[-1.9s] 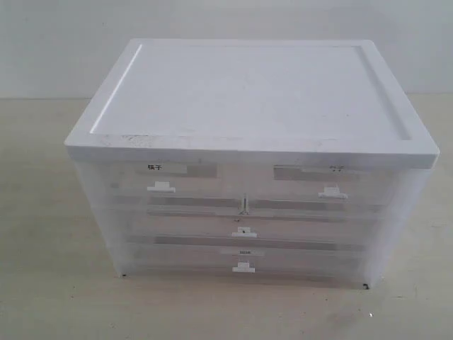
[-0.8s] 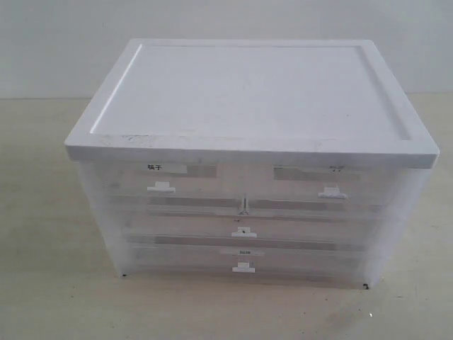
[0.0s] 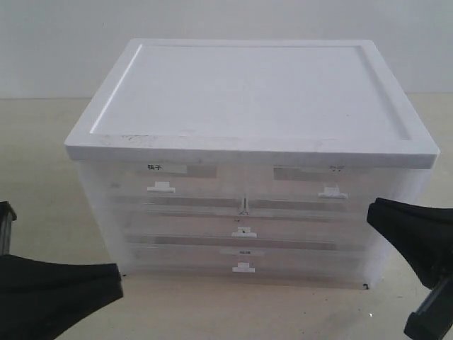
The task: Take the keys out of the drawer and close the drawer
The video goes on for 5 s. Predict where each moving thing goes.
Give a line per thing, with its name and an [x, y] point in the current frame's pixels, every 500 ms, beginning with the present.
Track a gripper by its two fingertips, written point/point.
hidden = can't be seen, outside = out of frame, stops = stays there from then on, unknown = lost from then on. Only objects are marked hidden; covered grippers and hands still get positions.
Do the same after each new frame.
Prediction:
wide clear plastic drawer: [246, 197] [246, 197] [246, 197] [246, 197] [246, 197] [246, 205] [246, 226] [246, 230] [246, 230] [246, 230] [246, 253]
bunch of keys with blue fob: hidden hidden hidden hidden hidden hidden [268, 188] [268, 188] [268, 188] [268, 188] [265, 205]
robot's left gripper: [119, 275]/[119, 280] [221, 248]/[228, 282] [246, 238]/[248, 273] [262, 240]/[260, 270] [246, 233]/[246, 237] [254, 251]/[253, 255] [252, 293]/[251, 297] outside [254, 249]/[269, 316] [228, 234]/[237, 289] [236, 265]/[237, 289]

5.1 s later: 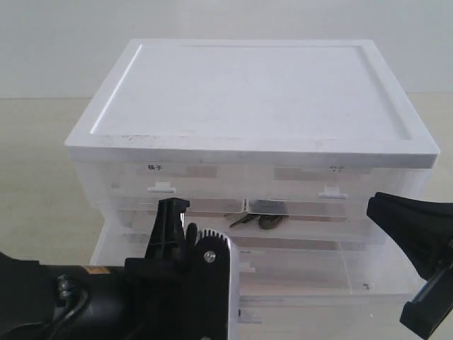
white plastic drawer cabinet: [251, 160] [251, 160] [251, 160] [251, 160] [252, 154] [252, 154] [252, 154] [252, 154] [251, 157] [250, 163] [251, 169]
wide clear plastic drawer: [246, 259] [245, 282] [245, 282] [245, 282] [253, 271] [253, 271] [253, 271] [253, 272] [253, 282] [249, 298] [243, 312]
bunch of keys with blue fob: [264, 210] [265, 228] [265, 228] [265, 228] [268, 219] [268, 219] [268, 219] [268, 219] [267, 225] [267, 240] [268, 256]
robot's left gripper: [236, 294]/[236, 306] [233, 301]/outside [225, 203]/[253, 256] [256, 221]/[283, 265] [262, 225]/[283, 252] [296, 274]/[298, 278] [277, 321]/[279, 329] [237, 309]/outside outside outside outside

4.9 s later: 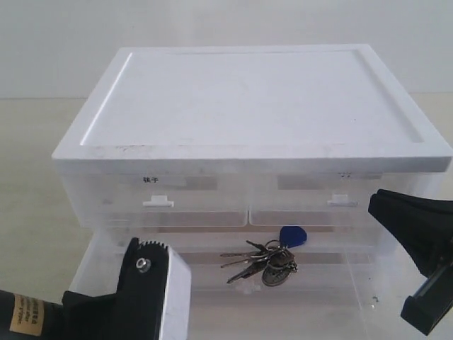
wide clear plastic drawer: [242, 313] [248, 308] [248, 308] [248, 306] [239, 293] stops
bunch of keys with blue fob: [268, 257] [268, 249] [268, 249] [268, 246] [269, 237] hidden [280, 261] [284, 262] [297, 266] [293, 261] [271, 279]
robot's left gripper: outside [228, 331]/outside [221, 265]/outside [254, 239]/[293, 295] [265, 252]/[270, 256] [300, 277]/[303, 282] [263, 237]/[307, 296] [267, 243]/[314, 293] [290, 263]/[294, 267] [295, 227]/[298, 231] [288, 199]/[292, 205]

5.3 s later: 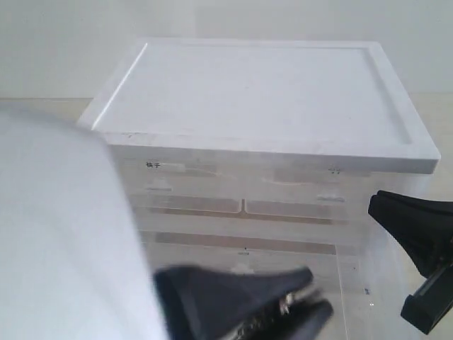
white plastic drawer cabinet: [251, 161] [251, 161] [251, 161] [251, 161] [251, 161] [252, 158] [252, 154] stops
wide clear plastic drawer: [238, 292] [238, 292] [238, 292] [238, 292] [238, 292] [233, 282] [227, 273] [225, 269] [231, 263] [238, 244] [241, 221]
robot's left gripper: [296, 284]/[301, 295] outside outside [132, 333]/[135, 339] outside outside [148, 318]/[151, 323] [201, 307]/[204, 313] outside [257, 309]/[260, 313] [240, 253]/[243, 257]
robot's right gripper: [373, 201]/[373, 201] [373, 202]/[374, 202] [373, 202]/[374, 202] [373, 202]/[374, 202] [374, 202]/[374, 201] [375, 203]/[375, 202] [374, 202]/[374, 202] [359, 207]/[360, 207] stops

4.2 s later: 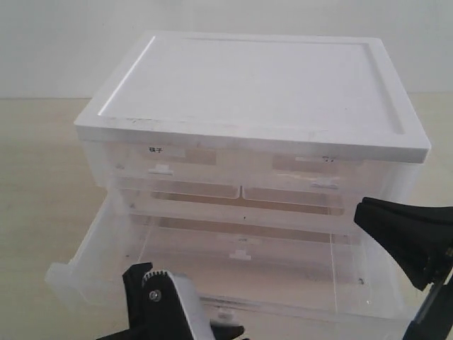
white plastic drawer cabinet: [252, 152] [252, 152] [252, 152] [252, 152] [252, 151] [252, 149] [253, 149] [253, 149] [265, 151] [260, 150] [251, 149]
wide clear plastic drawer: [236, 259] [239, 235] [242, 211] [245, 188] [245, 185] [245, 183] [246, 183] [246, 183] [258, 185] [254, 184] [247, 184]
robot's left gripper: outside [247, 281]/[249, 285] [243, 239]/[246, 242] [238, 214]/[241, 216] [235, 209]/[237, 211] [127, 110]/[131, 112] [21, 91]/[25, 91] [96, 129]/[99, 130] [113, 151]/[116, 152] [108, 173]/[111, 173] [100, 180]/[103, 180]
robot's right gripper: [357, 207]/[358, 207] [357, 207]/[358, 207] [358, 209]/[359, 208] [359, 210]/[359, 209] [359, 210]/[359, 210] [412, 176]/[412, 176] outside [445, 165]/[445, 165] [416, 151]/[416, 151] [398, 143]/[398, 143] [387, 130]/[387, 130]

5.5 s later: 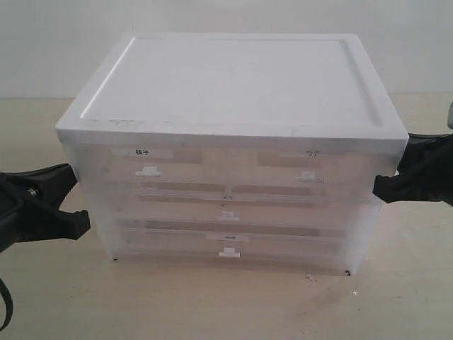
robot's left gripper: [71, 168]/[74, 169] [78, 158]/[81, 159] [72, 165]/[75, 166] [22, 152]/[25, 152] [111, 269]/[113, 272] outside outside outside outside outside outside
robot's right gripper: [375, 141]/[375, 141] [377, 141]/[377, 141] [382, 140]/[382, 140] [423, 123]/[423, 123] outside outside outside outside outside outside outside

